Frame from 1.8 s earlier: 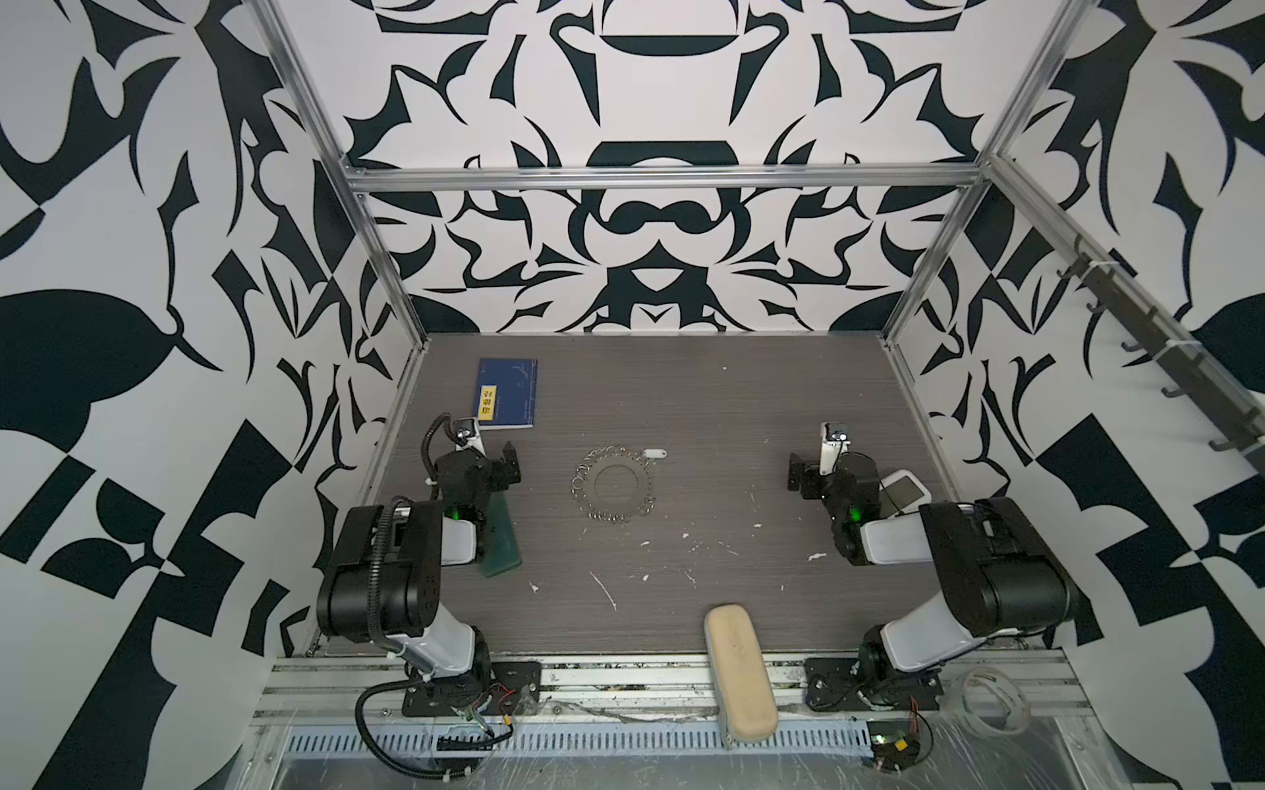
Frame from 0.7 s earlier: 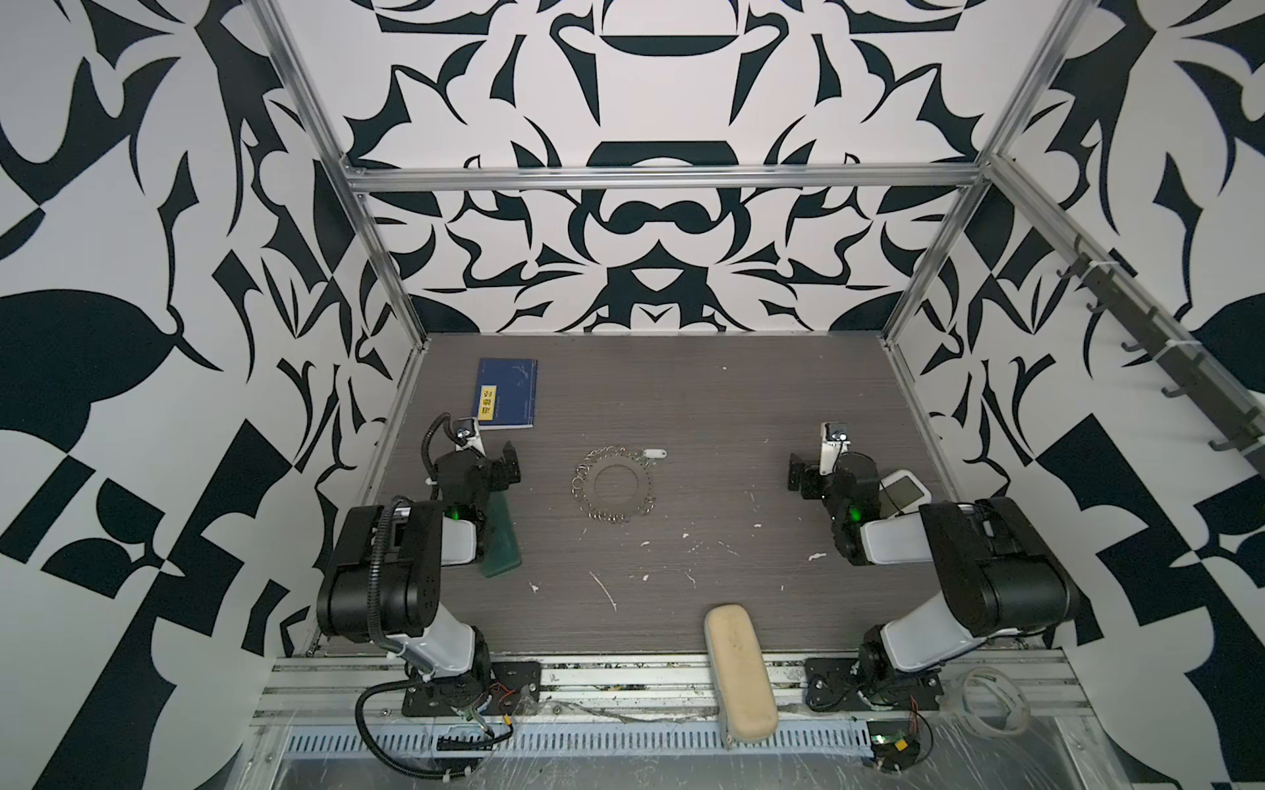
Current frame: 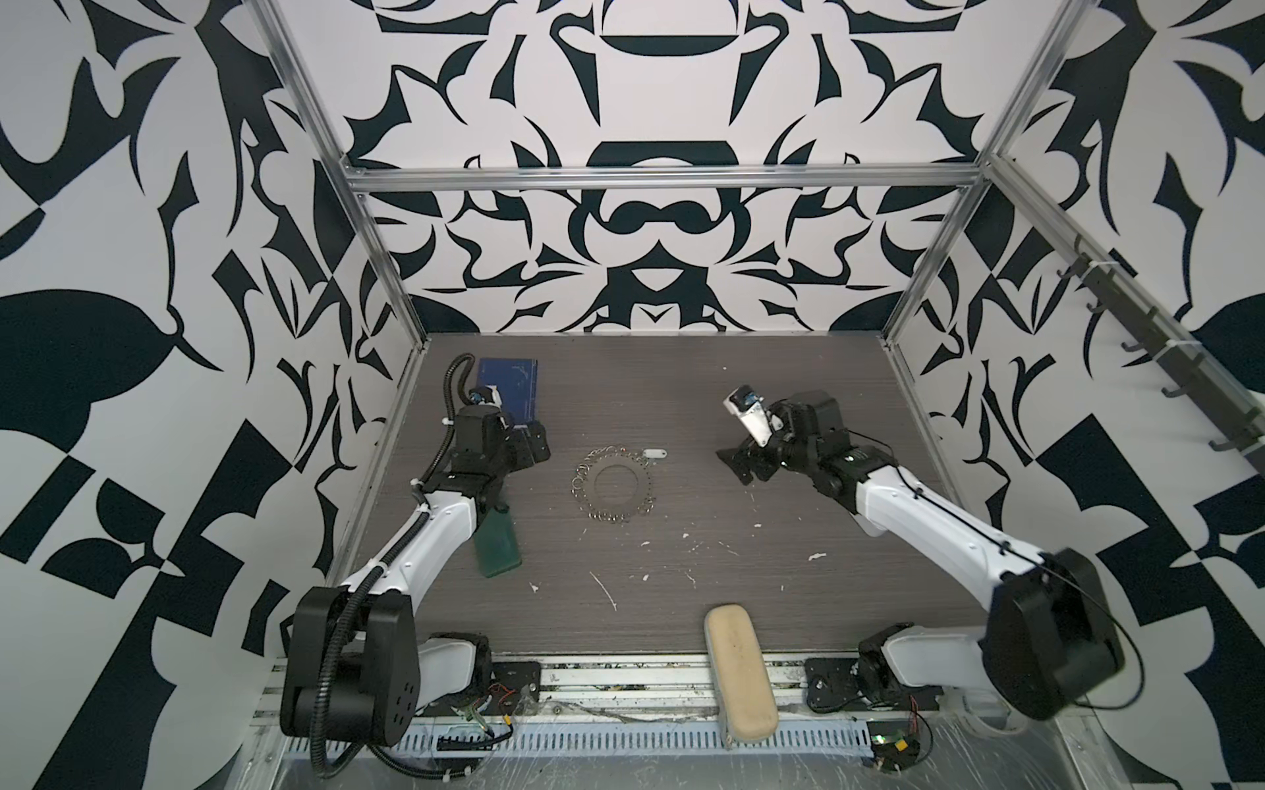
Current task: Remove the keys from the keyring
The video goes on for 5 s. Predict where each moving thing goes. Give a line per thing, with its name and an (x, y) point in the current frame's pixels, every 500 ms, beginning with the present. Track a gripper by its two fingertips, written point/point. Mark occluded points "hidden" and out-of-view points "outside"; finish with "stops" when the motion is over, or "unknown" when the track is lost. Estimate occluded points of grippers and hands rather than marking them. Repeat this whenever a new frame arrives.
robot's left gripper: (495, 442)/(541, 429) (522, 456)/(563, 440) (526, 464)/(564, 449) stops
robot's right gripper: (722, 450)/(755, 418) (676, 451)/(685, 424) (667, 467)/(666, 442) (660, 466)/(658, 449) (660, 458)/(660, 452) (680, 450)/(680, 439) (659, 432)/(659, 422) (649, 448)/(648, 436) (646, 452)/(644, 440) (646, 456)/(644, 444) (639, 461)/(637, 449)

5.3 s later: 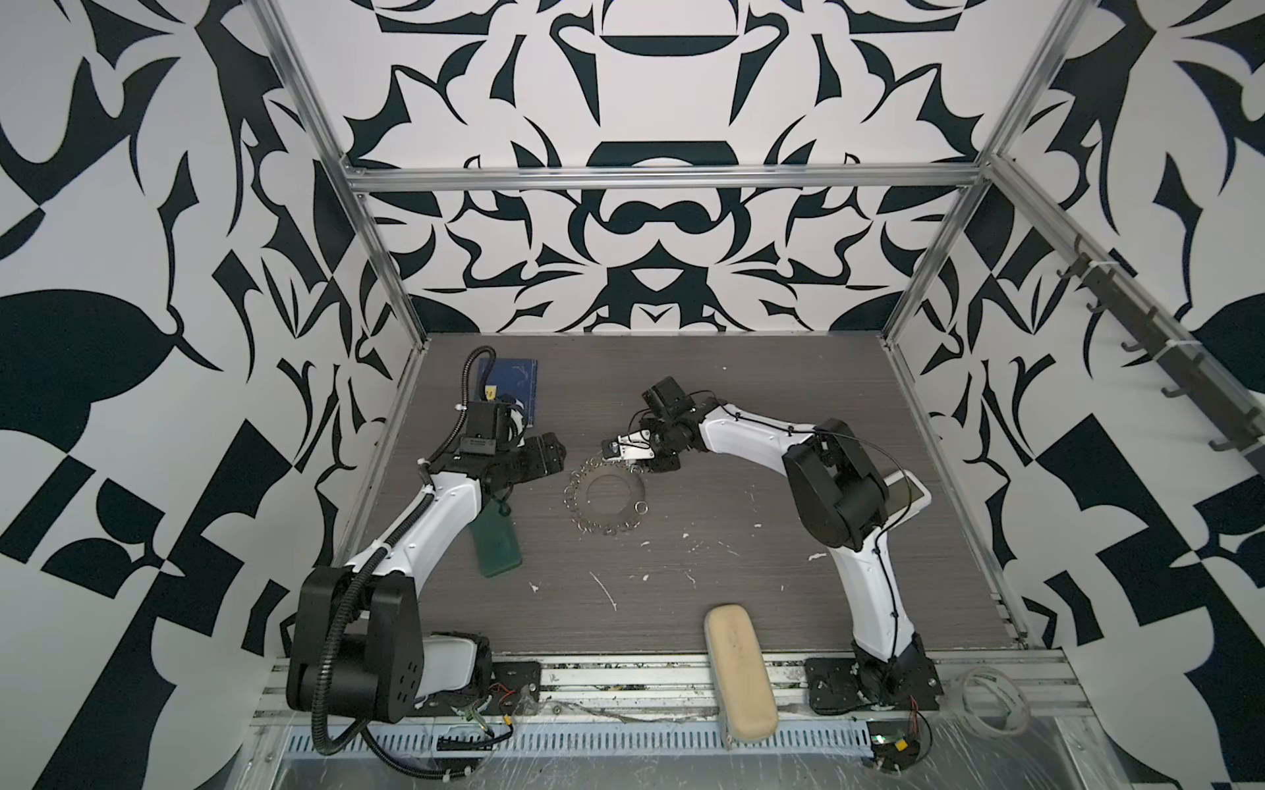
robot's right gripper: (638, 464)/(636, 451) (640, 473)/(638, 462) (644, 500)/(642, 487) (651, 493)/(650, 479) (646, 484)/(645, 471) (642, 492)/(642, 481) (641, 491)/(640, 477) (644, 485)/(643, 472) (642, 485)/(641, 473) (637, 489)/(636, 480) (632, 484)/(632, 479)

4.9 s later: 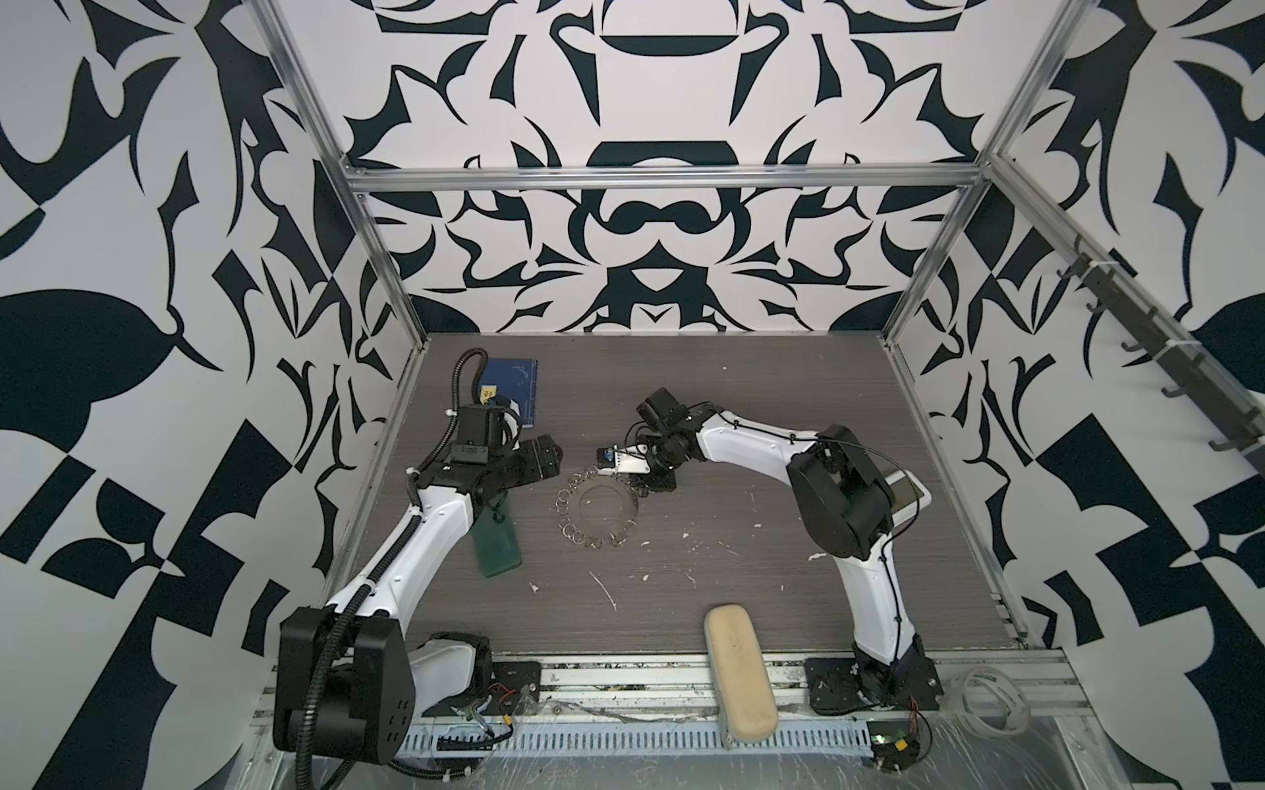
large metal keyring with small rings and key: (597, 508) (600, 510) (619, 517) (672, 529) (679, 535) (663, 522) (678, 526) (677, 518) (679, 509) (680, 505) (669, 505)
robot's left gripper: (521, 463)/(560, 452) (527, 464)/(564, 457) (561, 456)/(587, 471) (600, 484)/(610, 505) (639, 477)/(643, 495) (657, 486)/(659, 502) (665, 491)/(666, 500) (668, 489)/(668, 489) (670, 479)/(670, 479) stops
robot's right gripper: (633, 485)/(632, 478) (631, 484)/(631, 484) (644, 488)/(644, 488) (665, 497)/(665, 497) (672, 500)/(672, 500) (672, 498)/(672, 498) (670, 498)/(670, 498) (670, 495)/(670, 483) (686, 481)/(687, 464) stops

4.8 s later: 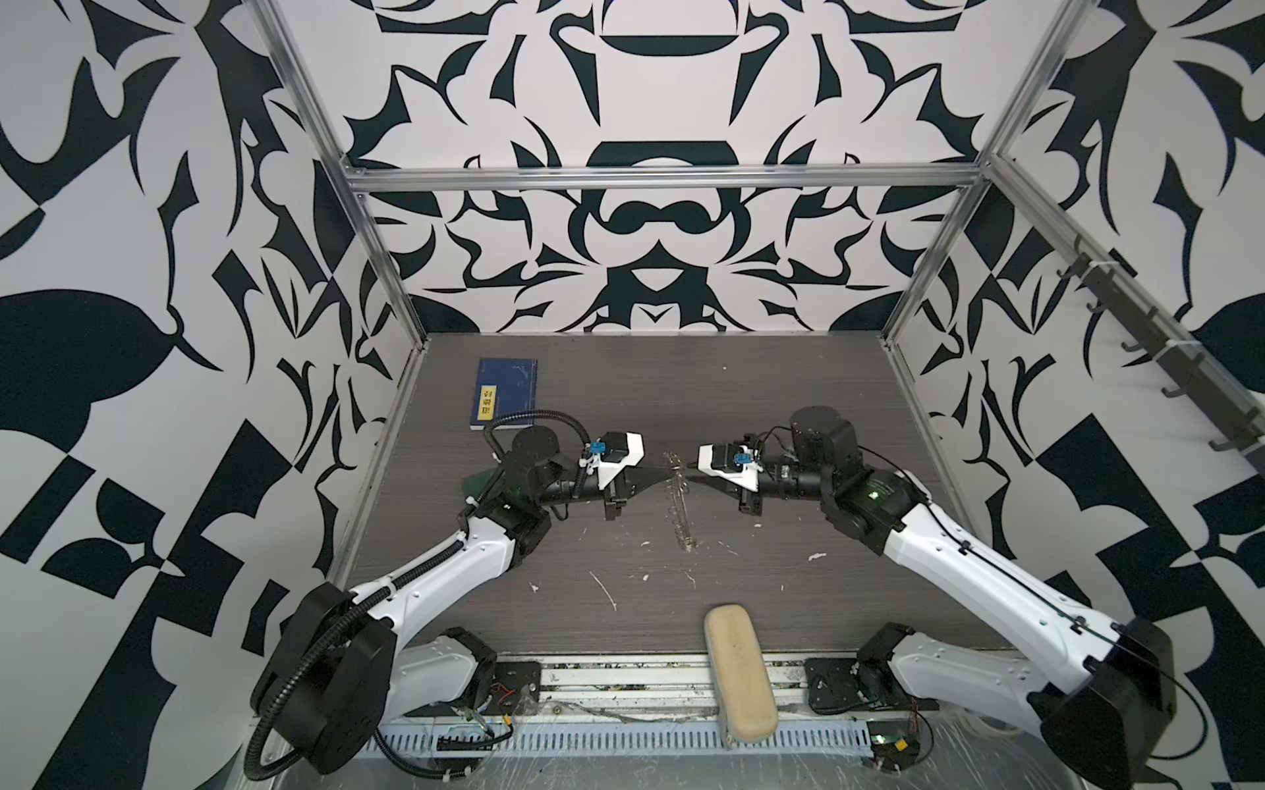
large metal keyring with small rings and key: (680, 504) (653, 508) (632, 510) (632, 506) (661, 504) (653, 495) (652, 495) (657, 498) (662, 495) (669, 486) (671, 484)
robot's left gripper: (673, 470)/(673, 470) (657, 465)/(657, 465) (640, 488)/(640, 488) (646, 485)/(646, 485) (651, 472)/(651, 472) (657, 469)/(657, 469) (658, 470)/(658, 470) (657, 471)/(657, 471) (657, 470)/(658, 471) (648, 454)/(655, 477) (653, 453)/(657, 470)
robot's right gripper: (688, 478)/(689, 467) (696, 472)/(697, 461) (693, 473)/(695, 460) (677, 482)/(678, 467) (673, 477)/(675, 462) (665, 479)/(666, 466) (664, 483)/(666, 462) (670, 473)/(672, 453) (666, 469)/(666, 469) (673, 452)/(673, 452) (682, 458)/(682, 458)

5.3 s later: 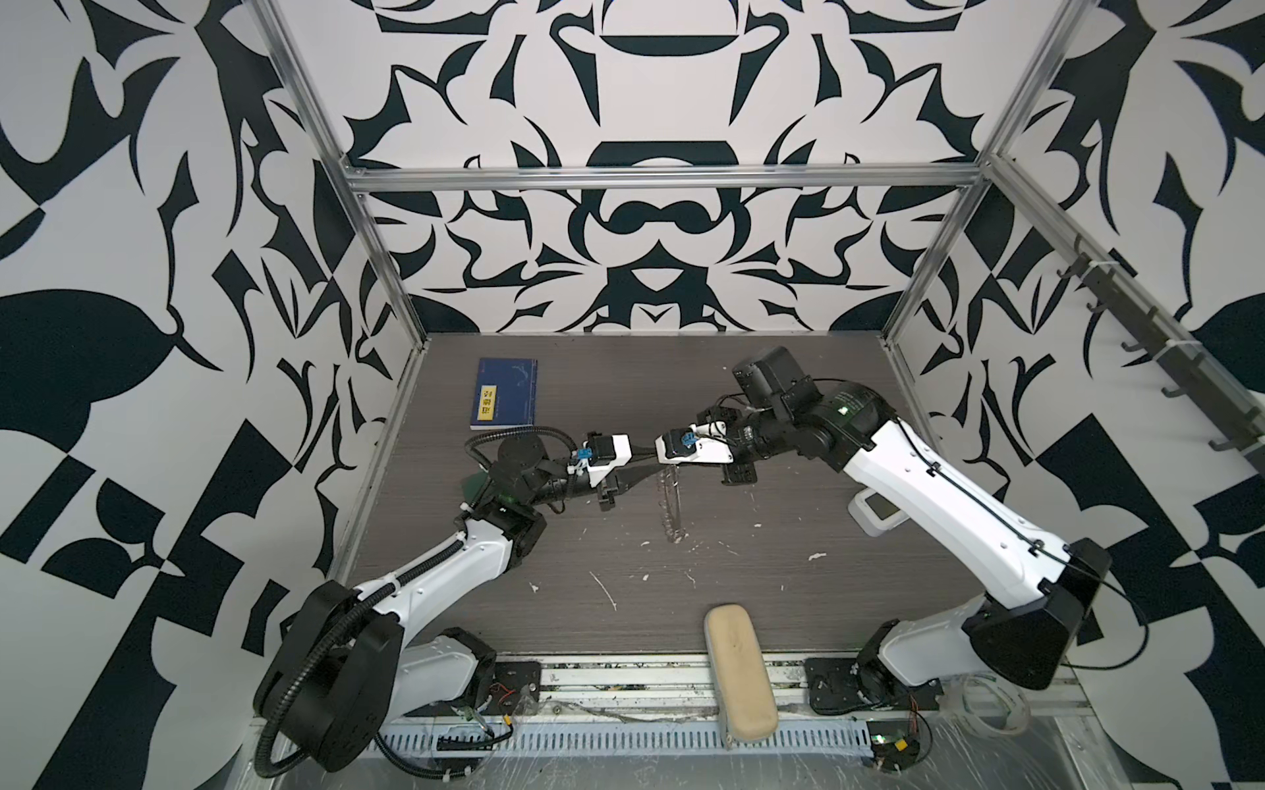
robot's right gripper: (680, 463)/(680, 463) (677, 460)/(677, 460) (675, 464)/(675, 464) (675, 462)/(675, 462) (675, 461)/(675, 461) (691, 440)/(691, 429) (686, 446)/(686, 433) (686, 450)/(686, 441) stops

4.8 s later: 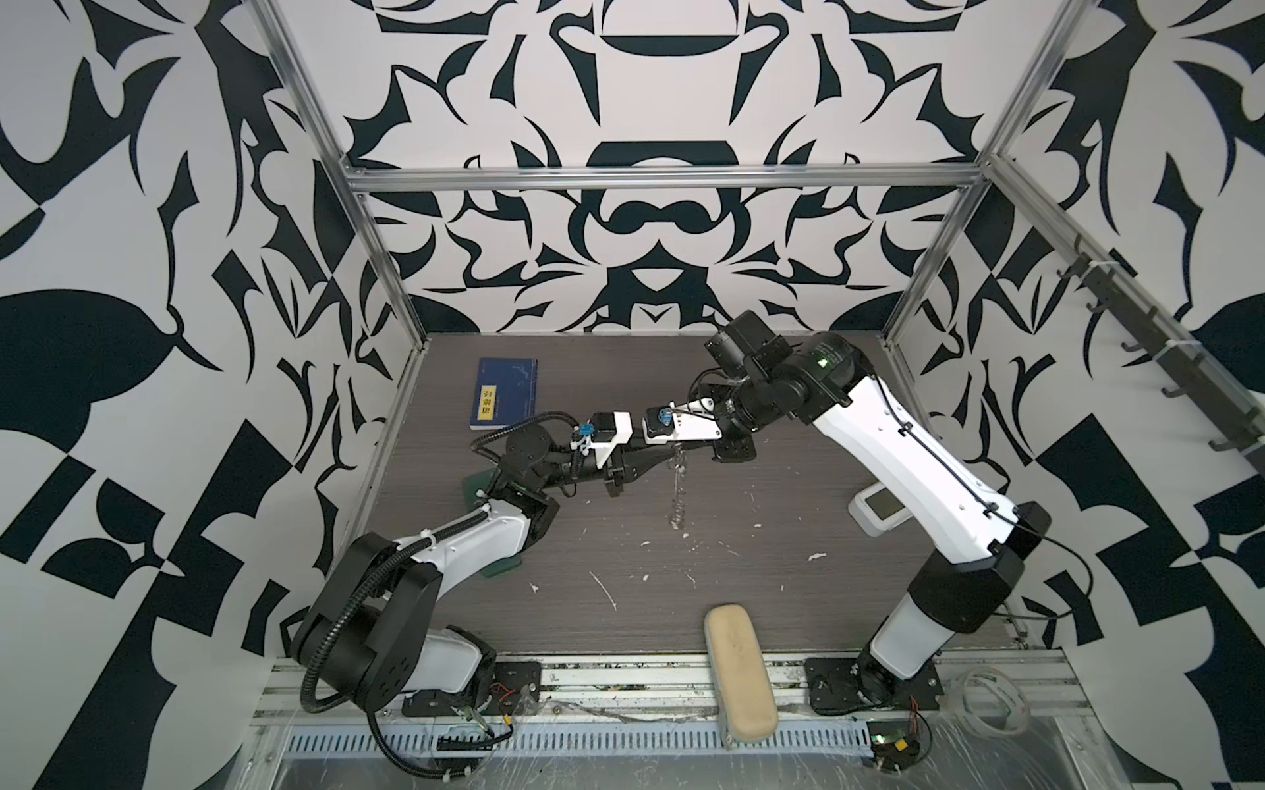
large metal keyring with small rings and key: (678, 484) (682, 466) (669, 476) (672, 482) (662, 467) (655, 447) (650, 450) stops
robot's left gripper: (670, 436)/(673, 449) (671, 438)/(673, 448) (673, 443)/(674, 448) (673, 443)/(673, 443) (660, 429)/(660, 429) (654, 412)/(654, 412) stops
robot's right gripper: (685, 447)/(685, 447) (687, 449)/(687, 449) (680, 451)/(680, 451) (680, 452)/(679, 446) (711, 462)/(711, 440) (682, 453)/(690, 430) (646, 448)/(662, 418) (637, 444)/(654, 412) (653, 445)/(670, 413) (651, 448)/(658, 431) (654, 448)/(663, 428)

